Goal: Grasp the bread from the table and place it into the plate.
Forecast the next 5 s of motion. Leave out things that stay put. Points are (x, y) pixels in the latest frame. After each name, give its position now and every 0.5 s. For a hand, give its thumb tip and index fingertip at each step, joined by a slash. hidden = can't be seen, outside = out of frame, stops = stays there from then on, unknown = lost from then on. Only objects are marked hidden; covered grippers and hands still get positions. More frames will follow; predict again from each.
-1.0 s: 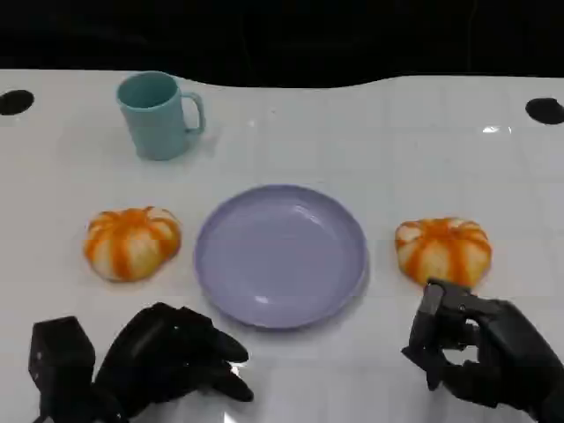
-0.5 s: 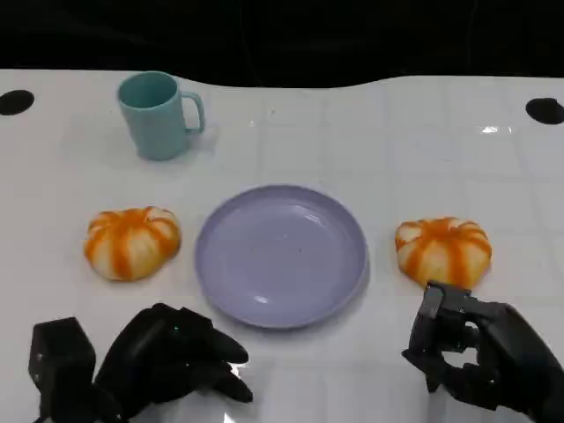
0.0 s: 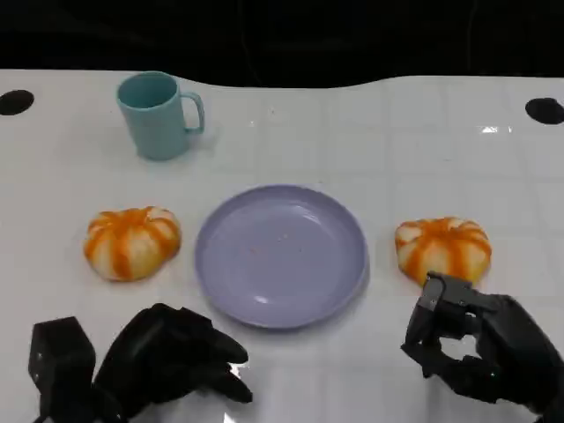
orange-striped bread roll: (443, 254) (443, 254) (443, 254) (443, 254) (442, 253) (439, 253) (432, 239) (394, 206) (340, 209) (310, 233) (301, 260)
right black robot hand: (402, 346)/(410, 345) (424, 323)/(410, 252) (434, 312)/(406, 213) (437, 304)/(406, 211) (438, 300)/(411, 217) (432, 293)/(410, 234) (422, 278)/(407, 229) (388, 248)/(372, 202) (340, 251)/(318, 206) (311, 272)/(285, 227) (305, 288)/(273, 230)

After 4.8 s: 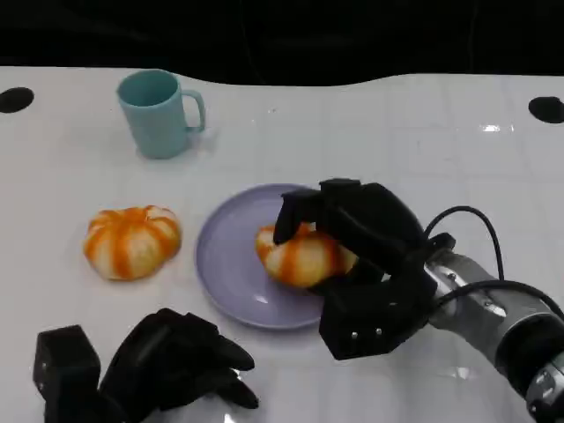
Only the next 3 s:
orange-striped bread roll: (305, 252) (296, 273) (293, 281) stops
right black robot hand: (308, 288)/(277, 241) (302, 289)/(267, 213) (318, 299)/(285, 203) (354, 321)/(328, 261) (391, 356)/(383, 336) (411, 375)/(419, 369) (408, 368)/(419, 365)

